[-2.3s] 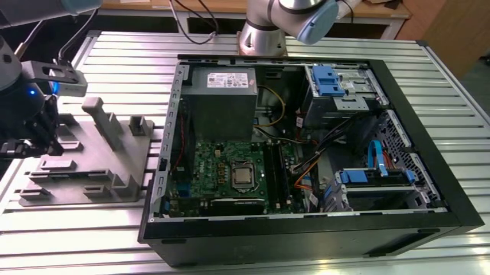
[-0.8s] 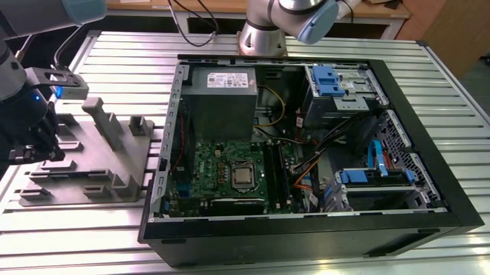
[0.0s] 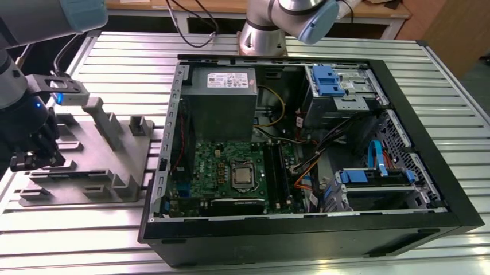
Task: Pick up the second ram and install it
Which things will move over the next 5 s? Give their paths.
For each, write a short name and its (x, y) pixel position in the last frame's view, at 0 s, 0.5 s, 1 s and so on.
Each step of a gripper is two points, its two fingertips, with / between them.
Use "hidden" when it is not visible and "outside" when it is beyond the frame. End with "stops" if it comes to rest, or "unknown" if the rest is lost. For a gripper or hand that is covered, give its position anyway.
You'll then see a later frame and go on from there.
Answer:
gripper: (63, 168)/(63, 168) (63, 171)/(63, 171) (66, 172)/(66, 172) (67, 172)/(67, 172) (67, 172)/(67, 172) (65, 173)/(65, 173) (65, 173)/(65, 173) (65, 174)/(65, 174) (65, 174)/(65, 174) (66, 172)/(64, 176) (67, 168)/(63, 179)

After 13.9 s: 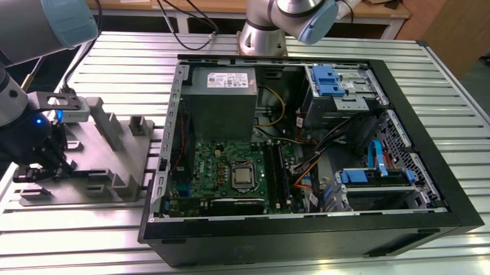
RAM stick: (69, 176) (69, 175) (69, 175) (68, 175) (68, 174) (67, 173) (65, 170) (61, 166) (57, 160) (52, 154) (47, 148)
gripper: (72, 177)/(72, 177) (72, 177)/(72, 177) (71, 176)/(71, 176) (71, 176)/(71, 176) (71, 176)/(71, 176) (70, 175)/(70, 175) (67, 172)/(67, 172) (63, 168)/(63, 168) (57, 163)/(57, 163) (52, 158)/(52, 158) (46, 152)/(46, 152)

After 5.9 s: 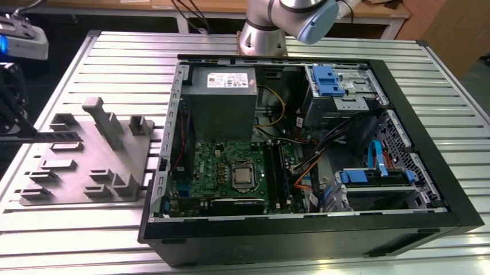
RAM stick: (38, 137) (30, 129) (22, 121) (15, 113) (8, 105) (9, 105) (11, 105) (20, 105) (30, 105) (43, 105) (55, 105)
gripper: (34, 141)/(34, 141) (27, 134)/(27, 134) (18, 126)/(18, 126) (9, 118)/(9, 118) (2, 110)/(2, 110) (1, 110)/(1, 110) (4, 110)/(4, 110) (13, 110)/(13, 110) (26, 110)/(26, 110) (39, 109)/(39, 109) (53, 109)/(53, 109)

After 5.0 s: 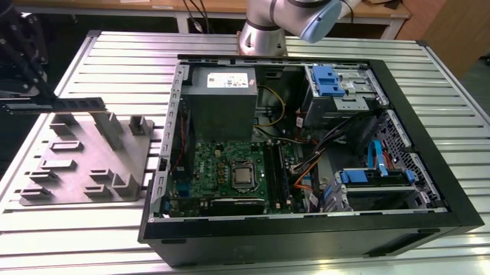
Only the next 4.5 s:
RAM stick: (55, 105) (68, 105) (81, 105) (95, 105) (108, 105) (121, 105) (133, 105) (146, 105) (161, 105) (173, 105)
gripper: (53, 109)/(53, 109) (66, 109)/(66, 109) (79, 109)/(79, 109) (92, 109)/(92, 109) (104, 109)/(104, 109) (118, 109)/(118, 109) (131, 108)/(131, 108) (145, 108)/(145, 108) (158, 108)/(158, 108) (172, 108)/(172, 108)

